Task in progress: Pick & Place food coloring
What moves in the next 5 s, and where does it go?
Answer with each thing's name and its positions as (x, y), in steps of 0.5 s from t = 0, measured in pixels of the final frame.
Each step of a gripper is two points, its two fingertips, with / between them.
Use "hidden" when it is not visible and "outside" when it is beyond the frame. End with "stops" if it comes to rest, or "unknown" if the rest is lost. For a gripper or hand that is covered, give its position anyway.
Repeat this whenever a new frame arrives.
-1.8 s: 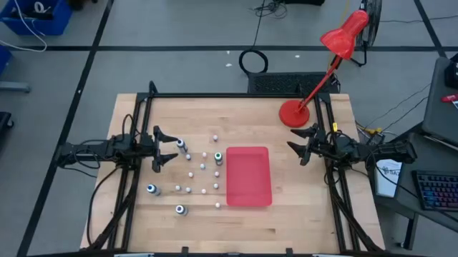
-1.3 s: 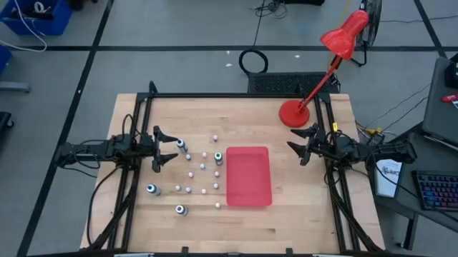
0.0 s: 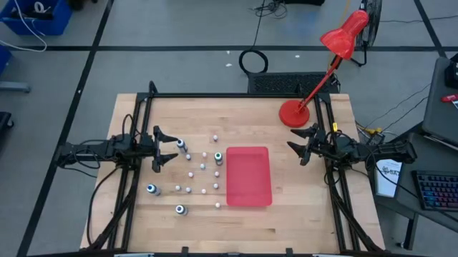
robot's left gripper: (180, 140)/(180, 154) (180, 140)/(180, 154) (180, 140)/(180, 154) (180, 140)/(180, 154) (180, 140)/(180, 154) (180, 140)/(180, 154) (180, 140)/(180, 154) (180, 140)/(180, 154) (180, 140)/(180, 154) (178, 136)/(179, 150) (171, 121)/(176, 131)

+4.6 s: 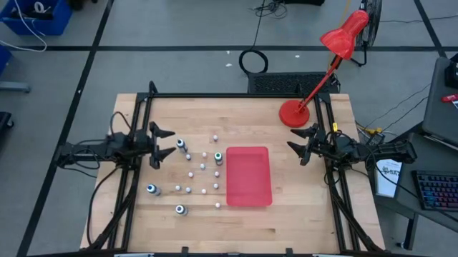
purple food coloring bottle: (182, 146) (182, 146) (182, 146) (182, 146) hidden hidden hidden hidden (228, 140) hidden hidden
robot's left gripper: (177, 133)/(178, 147) (170, 121)/(176, 130) (168, 128)/(179, 135) (174, 136)/(184, 145) (173, 141)/(183, 149) (175, 140)/(185, 149) (176, 141)/(183, 147) (187, 133)/(192, 138) (229, 135)/(230, 143) (240, 153)/(239, 160) (236, 152)/(236, 159)

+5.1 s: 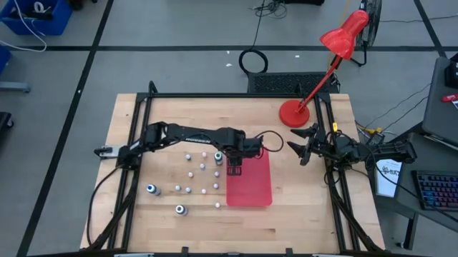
robot's left gripper: (237, 153)/(236, 160) (235, 146)/(237, 161) (218, 142)/(220, 159) (218, 148)/(219, 162) (216, 152)/(216, 166) (215, 151)/(215, 162) (213, 153)/(213, 159) (221, 147)/(222, 154) (233, 161)/(233, 168) (226, 162)/(226, 168) (227, 163)/(227, 172)

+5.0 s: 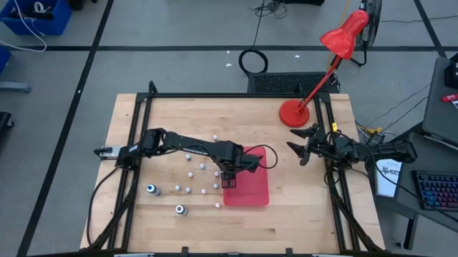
robot's left gripper: (227, 163)/(227, 172) (232, 156)/(233, 169) (214, 167)/(213, 183) (196, 184)/(197, 198) (152, 172)/(164, 179) (144, 183)/(157, 188) (144, 187)/(156, 192) (150, 183)/(162, 189) (150, 182)/(161, 188) (154, 181)/(165, 187) (154, 182)/(165, 187)

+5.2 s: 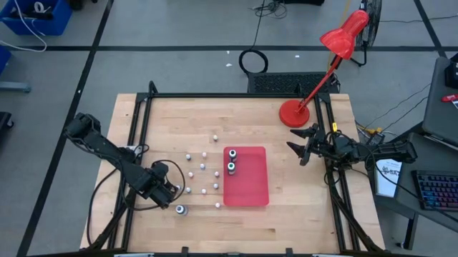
blue food coloring bottle: hidden hidden hidden hidden (217, 153) (240, 143) hidden hidden (240, 155) stops
robot's left gripper: (153, 182)/(165, 187) (153, 183)/(164, 188) (155, 184)/(161, 187) (166, 174)/(171, 179) (223, 145)/(224, 152) (247, 144)/(246, 151) (243, 148)/(243, 155) (239, 150)/(239, 158) (238, 147)/(238, 156) (215, 151)/(218, 160) (186, 187)/(191, 196)

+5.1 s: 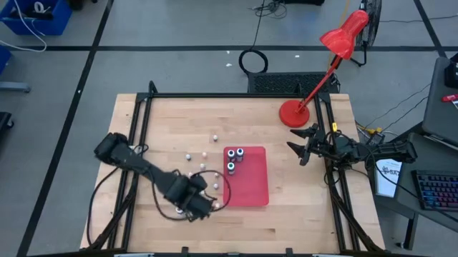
white-capped food coloring bottle: (182, 211) hidden hidden hidden (228, 181) (251, 148) (253, 155) stops
robot's left gripper: (184, 192)/(189, 200) (179, 203)/(186, 211) (180, 209)/(186, 216) (183, 208)/(187, 215) (226, 172)/(226, 180) (251, 145)/(250, 153) (251, 149)/(251, 156) (244, 148)/(244, 155) (246, 147)/(246, 156) (251, 141)/(251, 157) (227, 153)/(228, 168)

